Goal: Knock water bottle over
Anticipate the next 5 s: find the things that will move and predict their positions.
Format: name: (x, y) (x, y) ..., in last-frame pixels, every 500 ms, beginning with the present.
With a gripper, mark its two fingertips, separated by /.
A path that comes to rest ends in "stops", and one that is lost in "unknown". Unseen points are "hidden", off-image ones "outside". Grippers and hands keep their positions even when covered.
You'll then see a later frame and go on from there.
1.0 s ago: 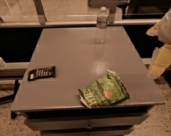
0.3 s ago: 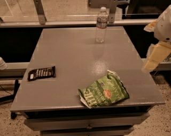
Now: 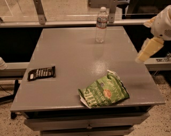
clear plastic water bottle: (102, 26) (102, 26) (102, 26) (102, 26) (102, 26) (101, 26) (100, 25) (100, 23) (98, 24) (100, 38) (103, 52)
robot gripper with yellow fingers: (138, 61)/(144, 24) (125, 48)/(139, 19) (115, 40)/(130, 18) (105, 36)/(117, 20) (95, 32)/(105, 21) (94, 30)/(101, 22) (96, 28)/(98, 23) (95, 27)/(97, 22) (95, 30)/(93, 23) (99, 44)/(95, 37) (104, 58)/(96, 51)

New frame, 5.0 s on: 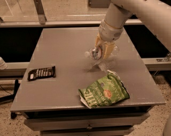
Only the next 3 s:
clear plastic water bottle: (103, 52) (103, 56) (102, 59) (108, 64) (108, 64) (105, 62) (104, 60)
robot gripper with yellow fingers: (104, 58)/(96, 51) (105, 62)/(96, 53) (105, 66)/(95, 56) (116, 71)/(90, 46) (117, 71)/(92, 44) (122, 66)/(104, 38) (130, 60)/(120, 31)

